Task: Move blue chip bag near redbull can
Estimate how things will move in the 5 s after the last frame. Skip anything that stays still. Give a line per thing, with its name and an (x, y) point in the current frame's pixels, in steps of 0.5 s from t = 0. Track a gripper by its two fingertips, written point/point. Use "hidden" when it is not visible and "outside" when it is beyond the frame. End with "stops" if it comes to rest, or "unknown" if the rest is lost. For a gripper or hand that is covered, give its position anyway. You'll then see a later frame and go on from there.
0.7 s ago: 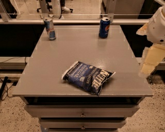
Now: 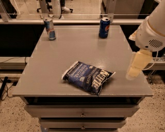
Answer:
blue chip bag: (87, 78) (87, 78) (87, 78) (88, 74) (93, 67) (95, 61) (87, 53) (77, 44) (70, 39) (67, 36) (65, 38)
robot gripper with yellow fingers: (130, 78)/(130, 39) (113, 83)/(118, 48) (95, 87)/(105, 57) (96, 83)/(102, 66) (100, 73)/(104, 64) (102, 66)/(105, 63) (94, 58)/(97, 55) (84, 48)/(86, 45) (76, 43)/(79, 40) (72, 39)/(75, 37) (70, 40)/(73, 38)

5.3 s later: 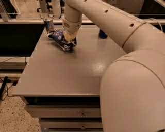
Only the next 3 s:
blue chip bag: (63, 39) (60, 41) (58, 44) (59, 47) stops
robot gripper with yellow fingers: (68, 42)/(71, 39) (64, 43)/(68, 41) (58, 47)/(69, 40) (54, 47)/(71, 38) (57, 46)/(73, 36) (58, 49)/(72, 34) (62, 53)/(74, 37)

